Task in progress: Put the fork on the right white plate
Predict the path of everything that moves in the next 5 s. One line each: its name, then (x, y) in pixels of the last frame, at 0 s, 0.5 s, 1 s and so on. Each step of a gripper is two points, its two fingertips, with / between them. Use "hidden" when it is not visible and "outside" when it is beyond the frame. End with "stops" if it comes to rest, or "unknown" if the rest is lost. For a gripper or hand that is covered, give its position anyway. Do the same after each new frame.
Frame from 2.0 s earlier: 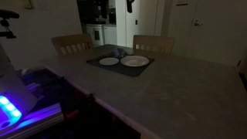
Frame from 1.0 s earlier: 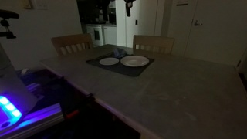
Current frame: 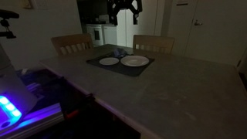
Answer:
gripper: (136, 24)/(118, 25) (136, 24)/(118, 25) (135, 23)/(119, 24) (135, 26)/(121, 26) (133, 29)/(123, 28) (133, 31)/(123, 29) (129, 36)/(122, 34) (124, 42)/(121, 39) (124, 42)/(121, 39) (125, 43)/(123, 40) (124, 45)/(124, 43)

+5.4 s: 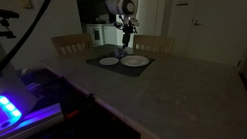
gripper: (124, 49)/(126, 47) (125, 50)/(130, 49) (125, 53)/(130, 52) (124, 53)/(130, 52) (124, 54)/(130, 53) (127, 56)/(133, 54) (131, 56)/(137, 53) (132, 56)/(137, 53) (131, 56)/(137, 53) (130, 57)/(136, 54) (130, 58)/(137, 55)

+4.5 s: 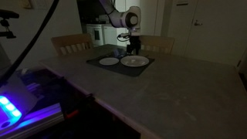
gripper: (130, 57)/(136, 55) (130, 58)/(137, 55) (130, 57)/(137, 54) (130, 58)/(136, 55) (130, 59)/(134, 57) (132, 58)/(133, 58) (132, 58)/(133, 57) (132, 55)/(133, 55) (133, 52)/(133, 51) (131, 53)/(132, 52) (130, 57)/(131, 57)

